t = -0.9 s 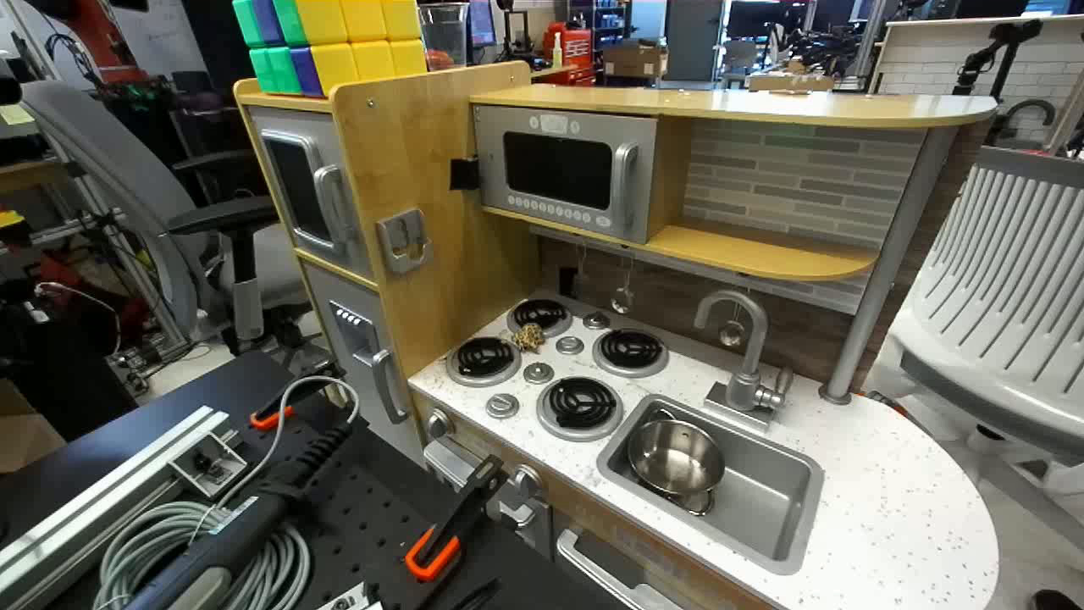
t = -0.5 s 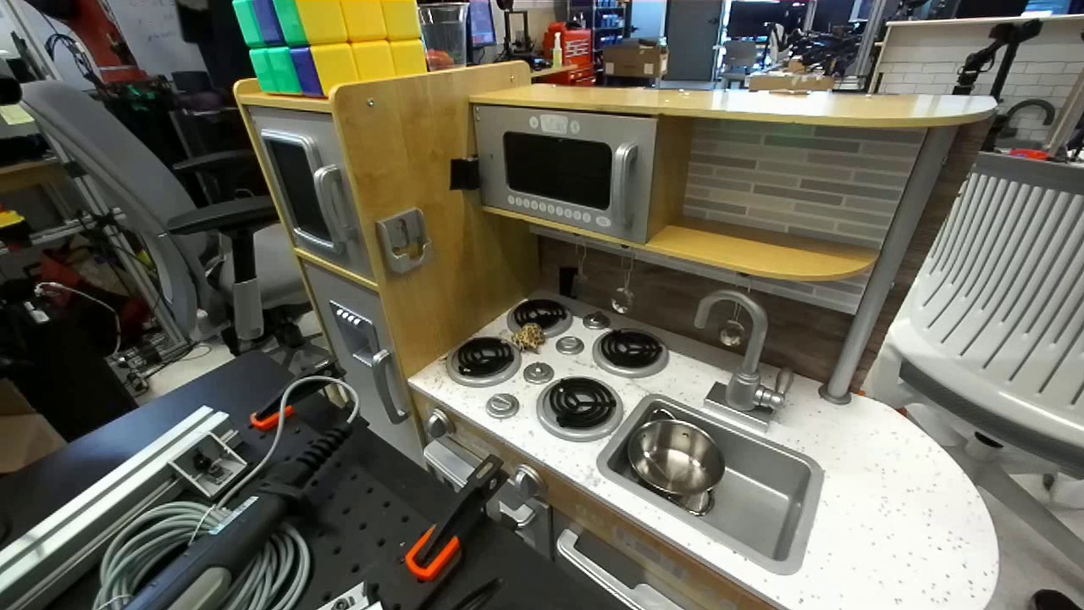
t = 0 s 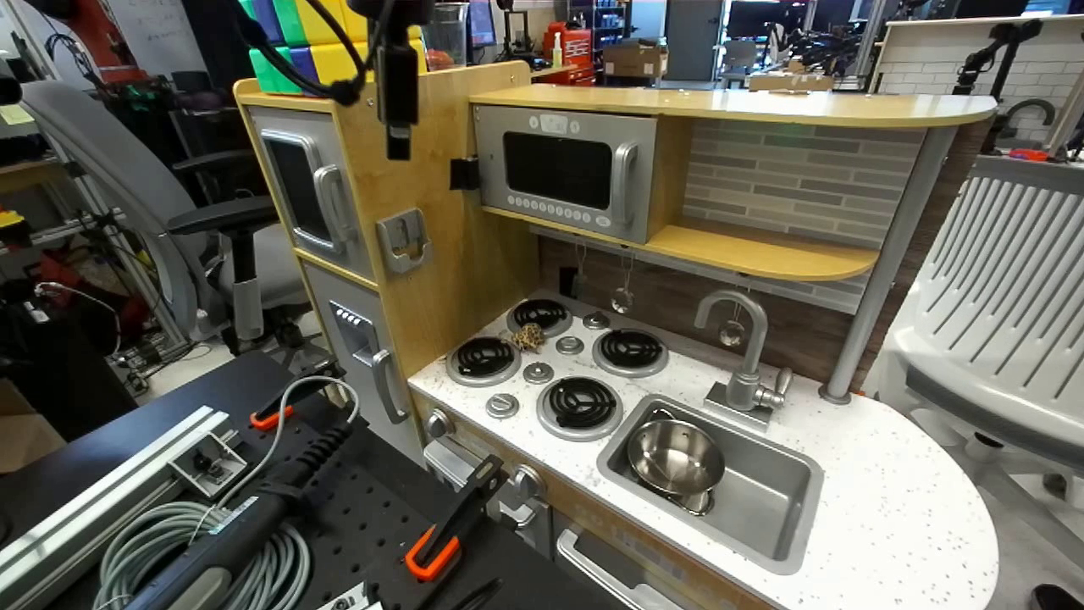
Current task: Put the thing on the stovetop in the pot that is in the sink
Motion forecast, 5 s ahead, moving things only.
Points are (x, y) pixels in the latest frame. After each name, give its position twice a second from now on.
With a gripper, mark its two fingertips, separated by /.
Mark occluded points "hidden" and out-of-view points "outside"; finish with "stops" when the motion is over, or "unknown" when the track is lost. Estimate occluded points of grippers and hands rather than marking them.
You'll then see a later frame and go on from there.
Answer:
small spotted toy animal: (528, 337) (528, 337) (528, 337) (528, 337) (528, 337) (528, 337) (528, 337) (528, 337) (528, 337) (532, 335) (555, 330)
gripper: (398, 156)/(387, 122) (500, 201)/(482, 171) (535, 207)/(508, 185) (560, 277)/(539, 251) (537, 324)/(524, 294) (542, 333)/(529, 303) (544, 355)/(529, 323) (541, 346)/(523, 315) (539, 342)/(527, 322) (531, 335)/(530, 332) (557, 323)/(556, 321)

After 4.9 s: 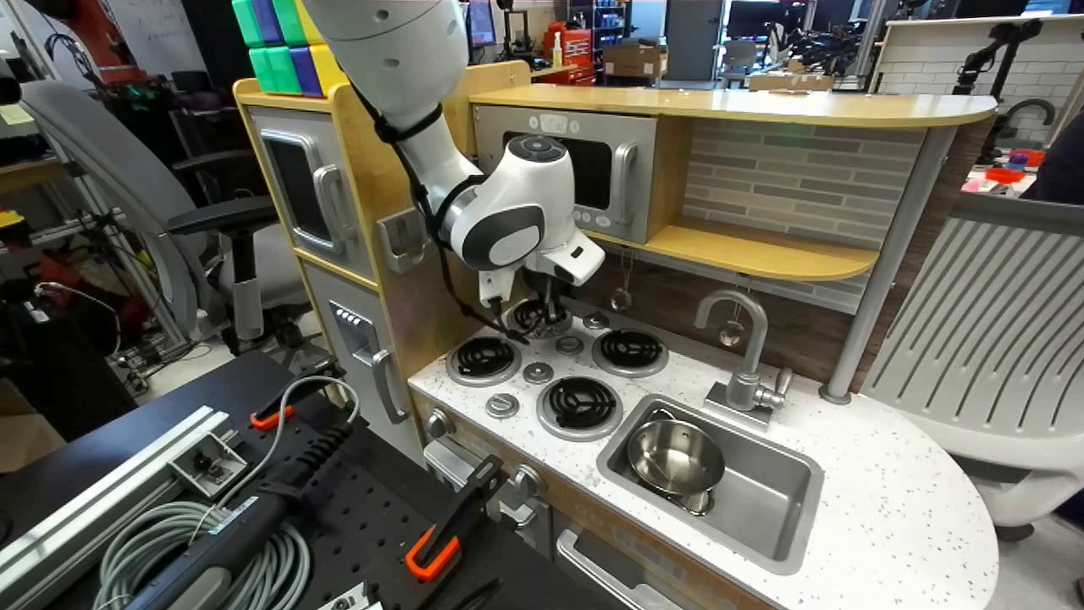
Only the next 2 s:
small spotted toy animal: (547, 325) (604, 363) (645, 405) (660, 450) (669, 478)
gripper: (549, 323)/(549, 322) (610, 362)/(610, 360) (660, 391)/(660, 390) (658, 394)/(667, 382) (629, 365)/(656, 335)

